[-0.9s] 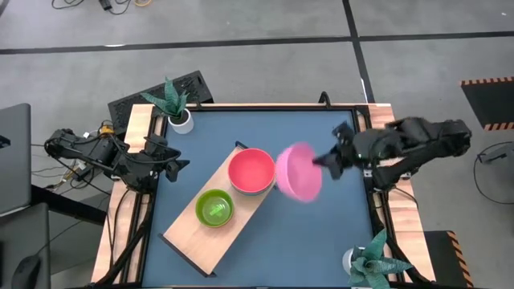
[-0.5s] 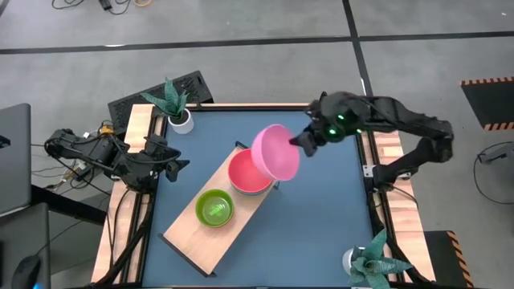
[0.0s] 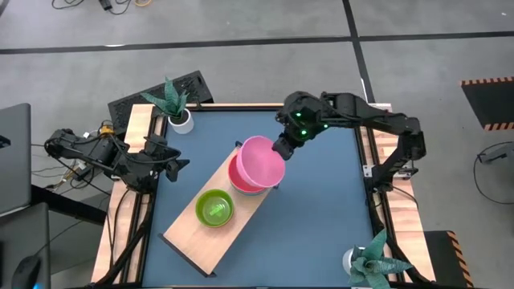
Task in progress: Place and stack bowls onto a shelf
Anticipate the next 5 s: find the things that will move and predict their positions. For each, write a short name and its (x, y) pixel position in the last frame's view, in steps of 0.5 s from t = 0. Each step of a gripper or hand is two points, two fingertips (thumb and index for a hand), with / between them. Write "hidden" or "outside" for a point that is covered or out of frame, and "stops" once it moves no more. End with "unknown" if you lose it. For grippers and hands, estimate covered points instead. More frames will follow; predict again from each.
robot's left gripper: (181, 153)/(190, 161) (181, 152)/(190, 160) (181, 152)/(190, 160) (181, 152)/(190, 160) (181, 153)/(190, 160) (181, 153)/(190, 160) (181, 153)/(190, 161) (182, 153)/(190, 160) (181, 152)/(189, 160) (180, 141)/(181, 155) (166, 141)/(166, 154)
robot's right gripper: (273, 150)/(273, 149) (269, 155)/(270, 154) (269, 154)/(270, 153) (265, 150)/(270, 145) (256, 143)/(259, 136) (243, 149)/(246, 142) (243, 148)/(246, 141) (268, 143)/(268, 135) (323, 129)/(320, 120) (340, 134)/(337, 127) (333, 152)/(330, 146)

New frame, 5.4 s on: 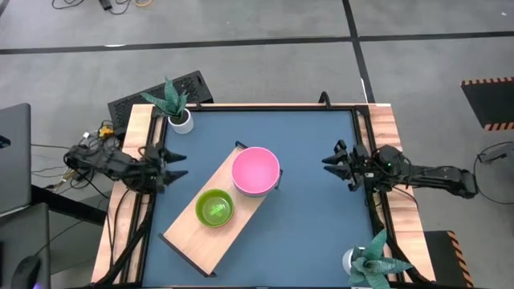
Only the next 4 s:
human hand: outside outside outside outside outside outside (1, 287)/(13, 274) (3, 287)/(19, 264) (3, 287)/(20, 264)
robot's left gripper: (187, 158)/(187, 171) (195, 165)/(198, 177) (199, 175)/(197, 188) (198, 167)/(199, 179) stops
robot's right gripper: (324, 166)/(321, 160) (321, 171)/(319, 164) (321, 173)/(318, 166) (319, 175)/(317, 169) stops

